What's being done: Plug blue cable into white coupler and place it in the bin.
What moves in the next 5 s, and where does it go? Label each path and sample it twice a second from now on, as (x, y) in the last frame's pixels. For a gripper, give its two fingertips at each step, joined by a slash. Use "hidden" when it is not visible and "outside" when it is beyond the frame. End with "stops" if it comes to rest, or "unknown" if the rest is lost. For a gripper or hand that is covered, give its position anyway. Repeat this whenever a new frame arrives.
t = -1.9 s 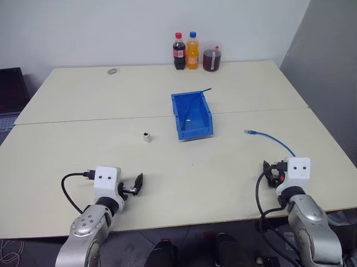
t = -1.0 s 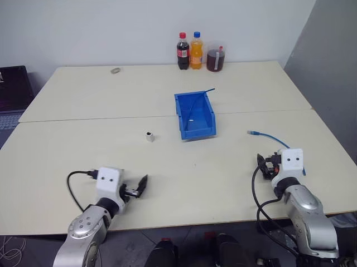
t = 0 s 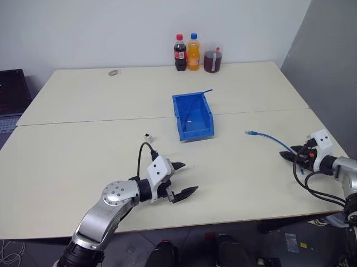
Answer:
blue ethernet cable: (281, 143) (280, 144) (234, 147) (199, 160) (193, 162) (192, 163) (190, 163) (205, 154) (242, 131) (259, 128) (261, 127)
left gripper: (186, 165)/(199, 187) (187, 165)/(200, 187) (165, 180)/(182, 200) (140, 200)/(161, 215) (125, 194)/(144, 211) (126, 177)/(139, 192) (148, 171)/(153, 182) (168, 164)/(170, 170) (199, 149)/(200, 152) (207, 150)/(208, 152) (208, 151)/(209, 153)
right gripper: (279, 152)/(290, 147) (284, 150)/(287, 149) (239, 152)/(241, 150) (205, 165)/(207, 160) (208, 176)/(212, 163) (216, 180)/(222, 164) (221, 179)/(229, 163) (220, 174)/(230, 159) (211, 160)/(220, 149) (205, 153)/(212, 147) (206, 150)/(209, 147)

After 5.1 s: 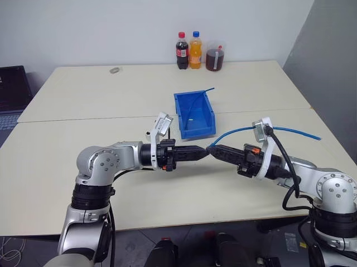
blue ethernet cable: (261, 127) (257, 123) (257, 121) (257, 121) (258, 122) (260, 123) (261, 123) (258, 115) (237, 131) (230, 135) (226, 138)
white coupler: (149, 137) (149, 137) hidden (149, 137) (149, 137) (149, 137) (152, 135) (180, 152) (193, 166) stops
left gripper: (208, 151)/(209, 153) (206, 147)/(208, 150) (173, 139)/(182, 152) (143, 138)/(158, 151) (143, 134)/(159, 145) (149, 135)/(159, 141) (153, 134)/(158, 137) (181, 151)/(185, 159) (195, 164)/(199, 173) stops
right gripper: (206, 149)/(209, 147) (205, 145)/(207, 144) (208, 142)/(210, 140) (209, 142)/(211, 140) (210, 143)/(212, 141) (212, 144)/(214, 142) (212, 144)/(214, 142) (209, 138)/(211, 136) (195, 158)/(197, 155) (195, 160)/(197, 157) (192, 162)/(194, 160)

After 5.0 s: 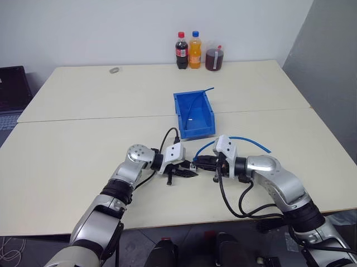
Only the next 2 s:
blue ethernet cable: (226, 138) (223, 139) (222, 140) (233, 108) (233, 95)
white coupler: (192, 168) (191, 169) (192, 169) (194, 140) (198, 121)
left gripper: (195, 166)/(199, 175) (194, 166)/(197, 175) (194, 166)/(197, 175) (182, 142)/(188, 160) (167, 129)/(182, 145)
right gripper: (192, 162)/(194, 160) (189, 164)/(191, 161) (189, 165)/(191, 162) (196, 133)/(198, 131) (201, 108)/(203, 106)

